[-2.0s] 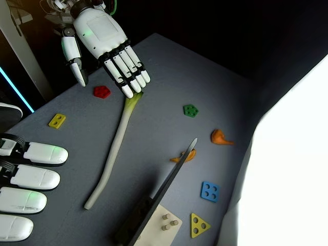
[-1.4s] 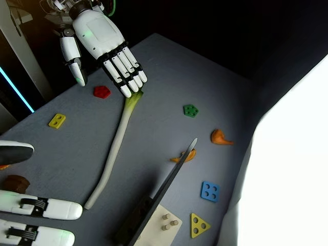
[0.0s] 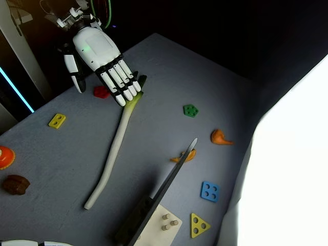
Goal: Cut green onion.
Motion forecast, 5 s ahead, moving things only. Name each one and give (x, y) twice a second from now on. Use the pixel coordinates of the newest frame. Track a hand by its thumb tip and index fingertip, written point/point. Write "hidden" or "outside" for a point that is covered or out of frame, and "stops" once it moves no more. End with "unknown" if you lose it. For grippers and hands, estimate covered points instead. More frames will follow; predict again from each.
steel kitchen knife: (148, 216) (148, 216) (148, 216) (148, 216) (148, 216) (148, 216) (148, 216) (148, 216) (148, 216) (145, 216) (140, 214)
wooden peg board: (149, 229) (149, 229) (149, 229) (149, 229) (149, 229) (149, 229) (149, 229) (149, 229) (149, 229) (149, 229) (141, 227)
right robot hand: (82, 92)/(124, 105) (85, 93)/(125, 105) (88, 93)/(127, 106) (89, 93)/(127, 106) (88, 93)/(125, 107) (85, 95)/(121, 109) (87, 96)/(123, 110) (91, 96)/(126, 109) (92, 96)/(127, 110) stops

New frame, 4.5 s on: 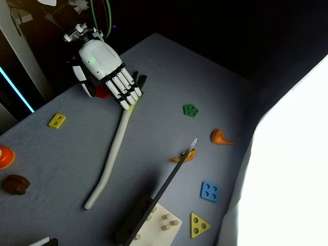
steel kitchen knife: (145, 216) (140, 214) (140, 213) (136, 208) (132, 202) (125, 188) (117, 171) (109, 155) (107, 148) (106, 146) (103, 146)
wooden peg board: (149, 229) (141, 227) (142, 227) (142, 229) stops
left robot hand: outside outside outside outside outside outside outside (61, 177)/(92, 196) (67, 168)/(93, 186) (70, 162)/(95, 179) (67, 163)/(92, 179)
right robot hand: (92, 97)/(128, 109) (94, 96)/(128, 109) (93, 96)/(126, 109) (93, 98)/(126, 110) (92, 100)/(126, 112) (91, 101)/(125, 112) (89, 103)/(125, 112) stops

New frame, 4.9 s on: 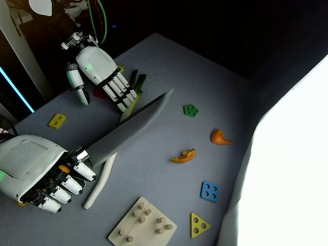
steel kitchen knife: (105, 146) (90, 153) (75, 161) (73, 174) (77, 177) (100, 194) (132, 211) (137, 213) stops
left robot hand: (69, 162)/(94, 178) (48, 170)/(75, 187) (28, 179)/(57, 196) (14, 196)/(47, 221) (8, 216)/(62, 244) outside outside outside outside outside outside
right robot hand: (87, 105)/(124, 111) (86, 105)/(123, 112) (86, 105)/(122, 112) (86, 105)/(122, 112) (87, 105)/(123, 112) (91, 104)/(127, 111) (93, 105)/(130, 113) (91, 103)/(130, 114) (89, 101)/(129, 115) (86, 100)/(128, 116) (85, 100)/(127, 117)

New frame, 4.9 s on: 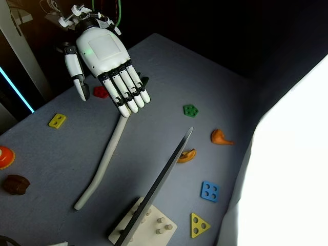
steel kitchen knife: (139, 213) (137, 213) (136, 214) (134, 215) (140, 215) (140, 215) (140, 216) (142, 217) (145, 217) stops
robot's right hand: (190, 221) (188, 221) (186, 220) (184, 221) (189, 220) (189, 221) (191, 224) (198, 237) (217, 235) (211, 230) (192, 195)

